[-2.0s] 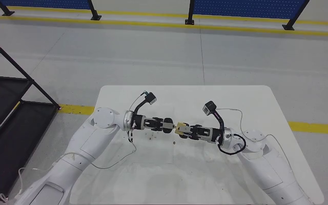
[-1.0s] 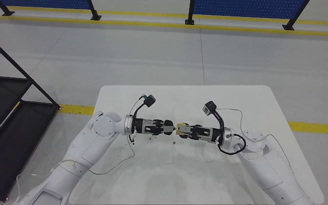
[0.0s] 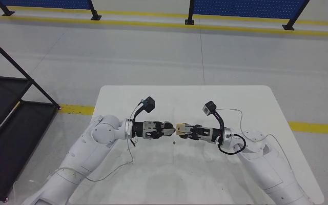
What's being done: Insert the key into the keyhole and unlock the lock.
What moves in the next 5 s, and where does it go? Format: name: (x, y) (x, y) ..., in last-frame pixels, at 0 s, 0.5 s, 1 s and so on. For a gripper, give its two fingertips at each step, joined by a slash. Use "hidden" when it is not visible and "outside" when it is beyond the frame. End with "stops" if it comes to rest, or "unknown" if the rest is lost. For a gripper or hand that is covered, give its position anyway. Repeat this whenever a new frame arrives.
left gripper: (175, 131)/(173, 128) (175, 131)/(174, 128) (175, 130)/(174, 128) (175, 130)/(174, 128) (175, 130)/(174, 128) (175, 130)/(174, 128) (175, 130)/(174, 128) (176, 130)/(175, 128) (176, 131)/(175, 129) (173, 133)/(170, 125) (169, 137)/(163, 119)

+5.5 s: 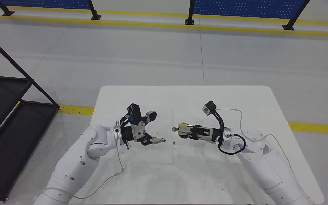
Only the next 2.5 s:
brass padlock: (186, 130) (187, 130) (188, 130) (191, 134) (190, 134) (184, 134)
small silver key: (176, 129) (178, 129) (179, 129) (184, 134) (184, 134) (176, 131)
right gripper: (178, 129)/(179, 131) (179, 129)/(181, 131) (180, 130)/(182, 131) (184, 136)/(186, 133) (184, 136)/(187, 132) (183, 123)/(193, 139)

